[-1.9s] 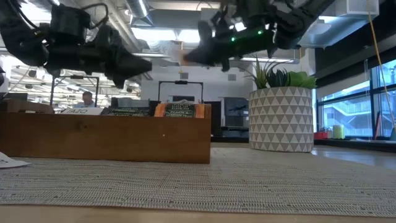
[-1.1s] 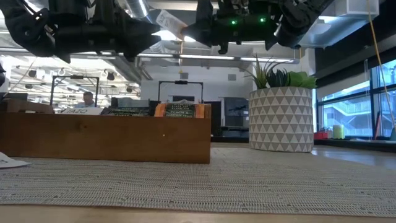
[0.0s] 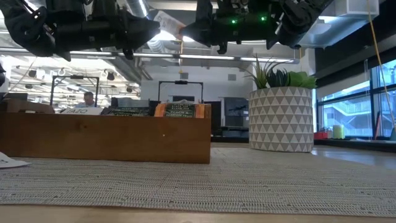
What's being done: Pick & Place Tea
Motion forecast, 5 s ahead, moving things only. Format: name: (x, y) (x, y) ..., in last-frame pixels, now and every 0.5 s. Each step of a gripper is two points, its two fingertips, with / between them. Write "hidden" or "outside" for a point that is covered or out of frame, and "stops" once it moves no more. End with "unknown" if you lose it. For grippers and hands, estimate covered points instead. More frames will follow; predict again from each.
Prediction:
white and orange Tazo tea packet: (170, 25) (168, 23) (169, 21) (166, 24) (165, 27) (165, 31) (166, 45) (168, 71) (174, 73) (175, 74) (179, 62)
robot's left gripper: (161, 31)/(160, 25) (161, 32)/(161, 29) (161, 29)/(161, 25) (160, 24)/(160, 18) (160, 29)/(161, 26) (161, 30)/(161, 30) (165, 48)/(165, 48) (163, 67)/(163, 67) (169, 70)/(169, 70) (169, 70)/(169, 70) (164, 71)/(163, 67)
robot's right gripper: (180, 32)/(180, 32) (180, 27)/(180, 28) (180, 26)/(180, 26) (175, 31)/(176, 31) (173, 32)/(174, 32) (169, 40)/(172, 43) (188, 38)/(192, 47) (186, 33)/(187, 45) (176, 48)/(176, 59) (175, 53)/(175, 55) (177, 40)/(177, 40)

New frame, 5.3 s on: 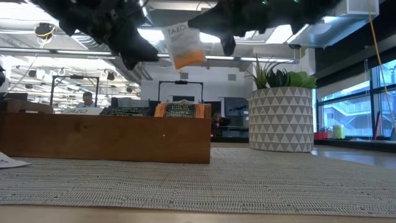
white and orange Tazo tea packet: (184, 45) (178, 53) (172, 60) (148, 70) (96, 83) (66, 97) (70, 112) (75, 128) stops
robot's left gripper: (159, 59)/(158, 54) (160, 47)/(158, 41) (160, 47)/(158, 42) (159, 50)/(157, 44) (145, 30)/(143, 24) (132, 29)/(129, 21) (125, 34)/(121, 26) (112, 78)/(111, 74) (78, 114)/(79, 111) (72, 136)/(74, 135) (70, 147)/(72, 147)
robot's right gripper: (188, 25)/(188, 26) (203, 13)/(203, 13) (188, 46)/(188, 46) (159, 20)/(159, 20) (82, 43)/(83, 43) (76, 67)/(78, 68) (92, 63)/(95, 64) (150, 62)/(150, 62) (160, 78)/(161, 79) (141, 94)/(146, 102) (124, 107)/(129, 115)

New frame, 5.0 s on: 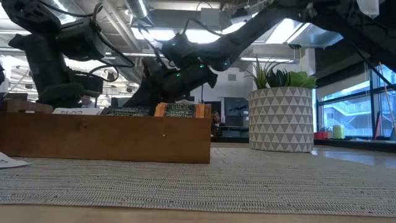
dark blackcurrant tea packet: hidden hidden hidden hidden hidden hidden (129, 76) (121, 97) (119, 111) (116, 114) (113, 117)
robot's left gripper: (70, 147)/(72, 147) (80, 145)/(81, 146) (82, 145)/(84, 145) (85, 144)/(87, 144) (83, 144)/(84, 144) (79, 131)/(78, 129) (84, 125)/(84, 124) (85, 125)/(84, 124) (86, 125)/(86, 123) stops
robot's right gripper: (124, 107)/(129, 115) (116, 124)/(123, 133) (117, 132)/(125, 140) (117, 133)/(122, 138) (123, 135)/(123, 135) (141, 85)/(141, 85) (147, 56)/(147, 56) (146, 88)/(146, 88) (142, 97)/(142, 97) (138, 106)/(138, 106) (134, 105)/(137, 108)

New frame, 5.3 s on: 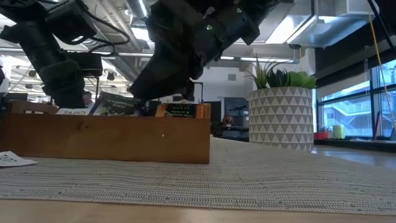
dark blackcurrant tea packet: (111, 119) (114, 115) (116, 111) (117, 110) (116, 114) (115, 118) (117, 123) stops
robot's left gripper: (87, 124)/(88, 123) (87, 124)/(88, 123) (87, 124)/(88, 123) (87, 124)/(88, 123) (87, 124)/(87, 123) (87, 124)/(88, 123) (87, 124)/(87, 123) (87, 125)/(87, 123) (77, 128)/(76, 125) (78, 125)/(77, 124) (77, 130)/(78, 129)
robot's right gripper: (132, 92)/(136, 99) (135, 90)/(137, 98) (139, 102)/(140, 105) (147, 87)/(147, 87) (151, 97)/(151, 97) (148, 106)/(148, 106) (145, 106)/(145, 107) (173, 107)/(176, 113) (156, 80)/(159, 85) (148, 72)/(148, 78) (158, 103)/(159, 106)

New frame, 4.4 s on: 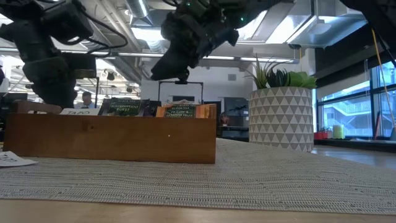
robot's left gripper: (75, 126)/(74, 125) (80, 126)/(81, 125) (61, 149)/(63, 149) (41, 149)/(41, 150) (37, 147)/(37, 148) (45, 138)/(47, 140) (14, 123)/(13, 122) outside (21, 136)/(23, 137) (12, 141)/(14, 143) (6, 138)/(6, 142)
robot's right gripper: (152, 71)/(152, 77) (156, 96)/(156, 100) (158, 105)/(159, 108) (151, 99)/(152, 103) (161, 114)/(164, 116) (152, 101)/(154, 105) (143, 82)/(145, 87) stops

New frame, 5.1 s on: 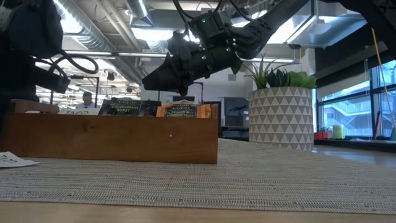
robot's left gripper: (4, 138)/(5, 142) outside (2, 140)/(4, 144) (9, 139)/(11, 145) (0, 138)/(3, 145) outside outside/(1, 144) outside outside outside outside

